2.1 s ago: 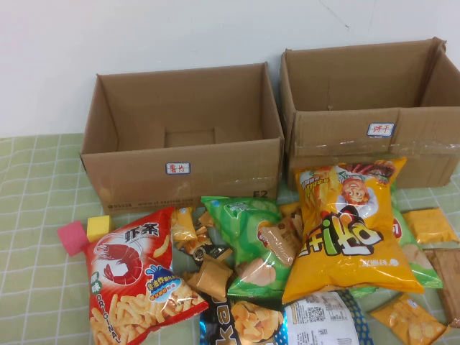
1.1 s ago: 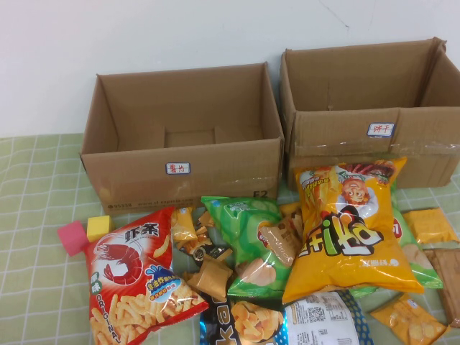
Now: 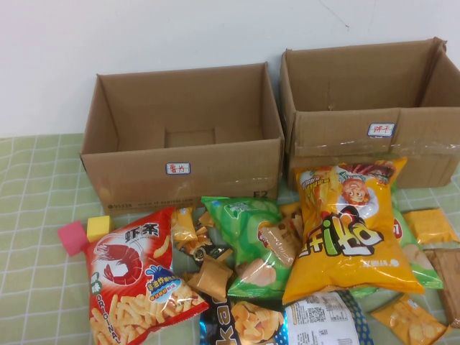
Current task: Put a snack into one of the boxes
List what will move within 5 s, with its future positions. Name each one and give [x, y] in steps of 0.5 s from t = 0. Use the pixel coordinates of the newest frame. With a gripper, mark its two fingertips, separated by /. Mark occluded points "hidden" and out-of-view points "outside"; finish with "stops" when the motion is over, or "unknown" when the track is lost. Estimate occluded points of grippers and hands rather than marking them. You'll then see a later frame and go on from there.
red shrimp cracker bag: [138, 277] [138, 277] [138, 277] [138, 277] [138, 277] [138, 277] [143, 277] [153, 275] [177, 270] [170, 225] [163, 180]
large yellow chip bag: [349, 231] [349, 231] [349, 231] [349, 231] [349, 231] [349, 231] [349, 231] [351, 232] [356, 233] [359, 234] [362, 235]
green chip bag: [252, 246] [252, 246] [252, 246] [252, 246] [252, 246] [252, 246] [252, 246] [253, 246] [262, 244] [264, 247] [267, 250]
long brown snack packet: [285, 246] [285, 246] [285, 246] [285, 246] [285, 246] [285, 246] [285, 246] [286, 246] [294, 246] [298, 247] [302, 249]
left gripper: outside outside outside outside outside [93, 291]/[96, 308] [120, 282]/[116, 295] [150, 272]/[141, 281] [167, 262]/[161, 271] [150, 178]/[145, 189] [133, 95]/[128, 108]

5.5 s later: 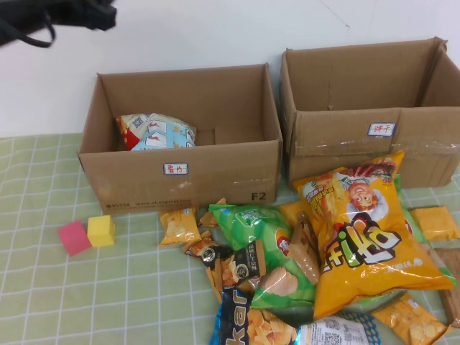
small yellow biscuit packet: [410, 321] [410, 321] [410, 321] [414, 321] [413, 290] [383, 150] [354, 82] hidden hidden hidden hidden
large yellow chip bag: [365, 236] [365, 236] [365, 236] [360, 235] [349, 224] [344, 195] [325, 226] stops
long brown snack packet: [306, 250] [306, 250] [306, 250] [305, 250] [303, 253] [322, 264] [335, 280] stops
left gripper: [116, 11]/[112, 26] [74, 136]/[63, 154] [53, 286]/[42, 305] outside outside [37, 303]/[30, 299] [36, 298]/[28, 292] outside outside outside outside
right gripper: outside outside [405, 332]/[428, 344] [392, 328]/[420, 337] [387, 299]/[419, 304] [380, 158]/[407, 167] [335, 74]/[363, 83] [343, 83]/[376, 94] outside outside outside

